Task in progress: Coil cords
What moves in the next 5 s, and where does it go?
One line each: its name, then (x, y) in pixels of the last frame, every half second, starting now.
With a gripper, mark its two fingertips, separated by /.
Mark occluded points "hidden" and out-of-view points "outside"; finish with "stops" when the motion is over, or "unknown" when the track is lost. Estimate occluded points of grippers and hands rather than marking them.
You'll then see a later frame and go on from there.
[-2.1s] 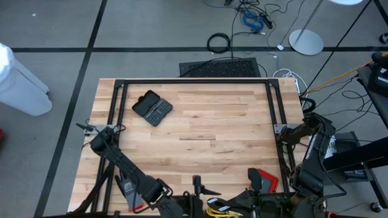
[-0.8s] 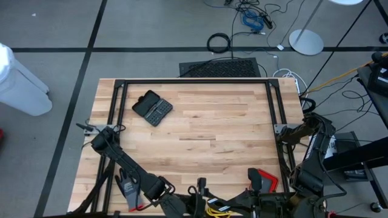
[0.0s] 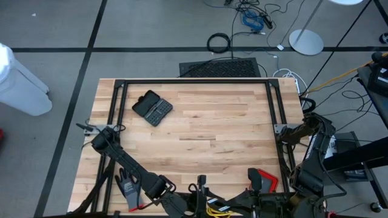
black spool with white labels: (219, 209) (219, 209) (219, 209) (219, 209) (219, 210) (220, 211) (221, 212) (217, 213) (213, 208) (209, 199) (205, 187)
yellow cord: (219, 211) (219, 211) (218, 211) (218, 210) (219, 209) (217, 208) (213, 208) (205, 211) (203, 211) (204, 204) (203, 193)
robot's left gripper: (225, 199)/(224, 210) (225, 202)/(224, 209) (225, 204)/(225, 204) (221, 196)/(221, 196) (209, 183)/(209, 183) (194, 185)/(194, 185) (178, 186)/(178, 186) (171, 196)/(171, 196) (166, 204)/(166, 204) (178, 215)/(178, 215) (196, 205)/(196, 205)
robot's right gripper: (224, 205)/(224, 205) (224, 205)/(224, 205) (224, 205)/(224, 205) (224, 205)/(224, 205) (225, 207)/(225, 207) (227, 209)/(227, 209) (228, 209)/(228, 209) (222, 206)/(222, 206) (219, 205)/(219, 205) (215, 197)/(215, 197) (210, 188)/(210, 188)

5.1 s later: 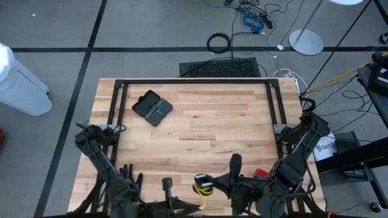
black spool with white labels: (204, 184) (202, 185) (204, 190) (210, 199) (212, 200) (210, 198) (209, 197) (206, 193) (202, 188) (200, 181) (198, 175)
yellow cord: (202, 191) (203, 191) (205, 195) (210, 201) (211, 202) (209, 201) (208, 200) (205, 196) (202, 191) (199, 185) (197, 178)
robot's left gripper: (200, 207)/(200, 207) (216, 205)/(216, 205) (219, 198)/(219, 198) (213, 188)/(213, 188) (201, 191)/(201, 191) (198, 197)/(198, 197) (197, 201)/(197, 201) (194, 198)/(194, 198) (194, 191)/(194, 191) (195, 182)/(195, 182) (194, 177)/(194, 177)
robot's right gripper: (209, 182)/(209, 182) (207, 182)/(207, 182) (208, 187)/(208, 187) (217, 197)/(217, 197) (218, 196)/(218, 196) (212, 191)/(212, 191) (210, 186)/(210, 186) (209, 183)/(209, 183) (202, 177)/(202, 177) (204, 171)/(204, 171) (199, 165)/(199, 165)

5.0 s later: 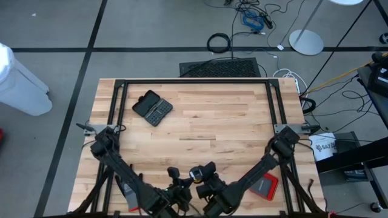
black spool with white labels: (198, 175) (198, 175) (199, 176) (199, 176) (199, 177) (199, 176) (200, 178) (202, 180) stops
yellow cord: (197, 178) (198, 177) (198, 178) (198, 178) (199, 179) (198, 178) (200, 180) (202, 182) stops
robot's left gripper: (194, 177)/(194, 177) (191, 176)/(191, 176) (191, 174)/(191, 174) (188, 172)/(188, 172) (188, 174)/(188, 174) (188, 175)/(188, 175) (187, 178)/(187, 178) stops
robot's right gripper: (199, 165)/(199, 165) (201, 168)/(201, 168) (201, 167)/(201, 167) (202, 168)/(202, 168) (202, 169)/(202, 169) (202, 168)/(202, 168) (203, 170)/(203, 170) (205, 175)/(205, 171) (207, 178)/(206, 171) (208, 183)/(206, 175) (208, 194)/(206, 185)

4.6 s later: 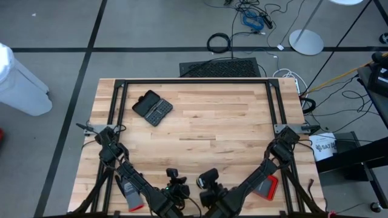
robot's left gripper: (185, 177)/(185, 177) (186, 180)/(186, 180) (185, 184)/(185, 184) (185, 183)/(185, 183) (185, 183)/(185, 183) (185, 183)/(185, 183) (185, 183)/(185, 183) (180, 188)/(180, 188) (177, 178)/(177, 178) (155, 156)/(155, 156) (156, 148)/(156, 148)
robot's right gripper: (207, 185)/(205, 176) (208, 195)/(206, 186) (206, 188)/(206, 186) (204, 187)/(204, 186) (201, 181)/(200, 180) (201, 182)/(201, 179) (205, 190)/(204, 184) (224, 196)/(224, 193) (241, 194)/(241, 193) (259, 171)/(259, 171) (258, 159)/(258, 159)

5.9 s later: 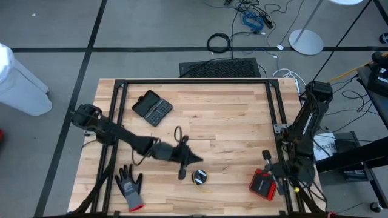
robot's left gripper: (202, 162)/(202, 162) (198, 142)/(198, 142) (183, 122)/(183, 122) (175, 118)/(175, 118) (174, 115)/(174, 115) (168, 118)/(168, 118) (162, 117)/(162, 117) (160, 122)/(160, 122) (159, 130)/(159, 130) (156, 133)/(156, 133) (153, 134)/(153, 134)
robot's right gripper: (254, 179)/(254, 179) (250, 169)/(250, 169) (246, 160)/(246, 160) (241, 150)/(241, 150) (238, 142)/(238, 142) (236, 136)/(236, 136) (236, 136)/(236, 136) (236, 134)/(236, 134) stops

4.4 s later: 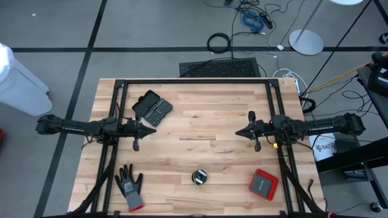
robot's right gripper: (235, 133)/(235, 133) (236, 133)/(236, 133) (236, 133)/(236, 133) (237, 135)/(237, 135) (238, 133)/(238, 133) (239, 130)/(239, 130) (240, 123)/(240, 123) (240, 126)/(240, 126) (242, 127)/(242, 127) (242, 129)/(242, 129) (242, 130)/(242, 130)

